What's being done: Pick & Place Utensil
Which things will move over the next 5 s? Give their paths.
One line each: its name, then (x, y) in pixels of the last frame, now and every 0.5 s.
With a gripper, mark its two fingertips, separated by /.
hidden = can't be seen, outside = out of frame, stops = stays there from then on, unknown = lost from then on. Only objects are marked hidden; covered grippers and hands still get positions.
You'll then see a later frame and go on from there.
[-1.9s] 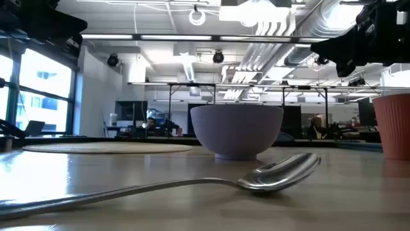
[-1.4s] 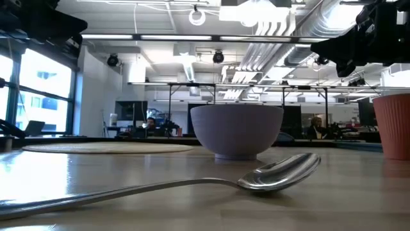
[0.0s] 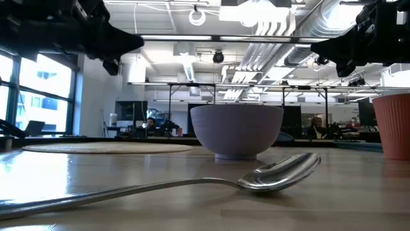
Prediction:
lavender bowl: (237, 131) (237, 131) (237, 131) (237, 131) (237, 131) (237, 131) (232, 130) (222, 130) (204, 117) (172, 108) (135, 106)
robot's left gripper: (144, 42)/(144, 42) (164, 32)/(164, 32) (194, 29)/(193, 27) (219, 59)/(206, 47) (232, 99)/(217, 96) (221, 112)/(206, 114) (211, 127)/(202, 131) (207, 128)/(207, 129) (195, 116)/(194, 116) (170, 101)/(170, 101) (134, 103)/(134, 103)

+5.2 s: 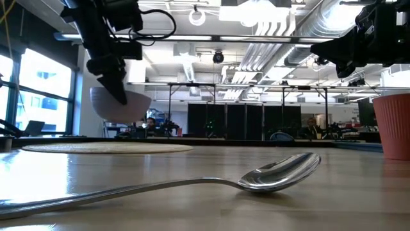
lavender bowl: (120, 106) (123, 117) (125, 125) (125, 129) (124, 128) (120, 129) stops
robot's left gripper: (125, 103)/(125, 103) (133, 112)/(133, 112) (134, 121)/(134, 121) (131, 125)/(131, 125) (130, 125)/(130, 125) (126, 127)/(126, 127) (127, 126)/(127, 127) (134, 112)/(135, 112) (162, 74)/(156, 69) (180, 96)/(164, 88) (197, 102)/(159, 82)

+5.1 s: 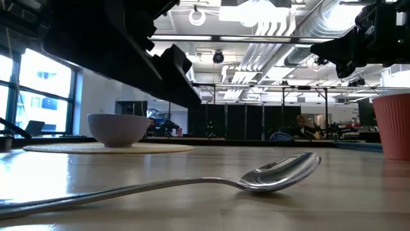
metal spoon: (172, 185) (172, 185) (172, 185) (173, 184) (174, 182) (179, 180) (197, 174) (216, 169) (225, 166) (211, 165) (168, 142)
robot's left gripper: (195, 106)/(158, 88) (208, 128)/(179, 114) (225, 153)/(212, 144) (216, 148)/(209, 138) (213, 185)/(201, 195) (205, 183)/(203, 191) (209, 175)/(209, 179) (212, 178)/(209, 183) (193, 190)/(187, 194) (176, 191)/(175, 191) (146, 147)/(144, 147)

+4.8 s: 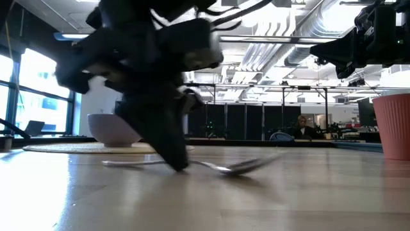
metal spoon: (197, 164) (136, 118) (111, 102) (108, 107) (105, 112) (105, 114) (105, 115) (105, 115) (102, 118) stops
robot's left gripper: (171, 175)/(170, 175) (124, 122)/(123, 122) (107, 92)/(107, 92) (105, 99)/(105, 99) (105, 114)/(105, 114) (107, 116)/(107, 116) (111, 117)/(111, 116) (107, 116)/(107, 116) (102, 122)/(102, 122) (104, 123)/(105, 123) (111, 107)/(112, 107)

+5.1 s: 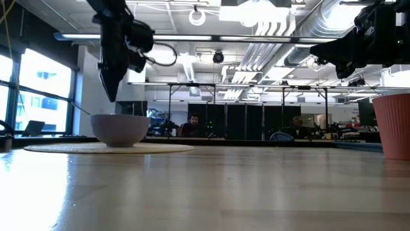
metal fork: hidden hidden hidden hidden hidden hidden (3, 158) (25, 138) (94, 90) (143, 70) (149, 84)
robot's left gripper: (111, 100)/(112, 100) (87, 69)/(82, 65) (25, 110)/(12, 108) outside outside outside outside (9, 147)/(7, 147) (94, 96)/(92, 96) (150, 69)/(149, 69) (151, 87)/(151, 87)

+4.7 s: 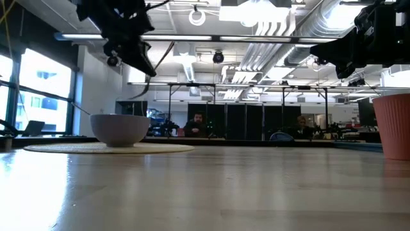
metal fork: (152, 73) (148, 91) (145, 102) (140, 110) (138, 117) (137, 121) stops
robot's left gripper: (153, 75)/(153, 75) (150, 92)/(150, 92) (145, 102)/(145, 102) (139, 113)/(139, 113) (139, 120)/(139, 120) (140, 123)/(140, 123) (140, 122)/(140, 122) (130, 103)/(130, 102) (147, 73)/(146, 71) (165, 53)/(163, 51) (162, 60)/(160, 59)
robot's right gripper: (310, 50)/(310, 50) (310, 50)/(310, 50) (310, 50)/(310, 50) (310, 50)/(310, 50) (310, 50)/(310, 50) (310, 50)/(310, 50) (310, 50)/(310, 50) (310, 50)/(310, 51) (310, 50)/(310, 51) (310, 50)/(310, 51) (312, 31)/(312, 31)

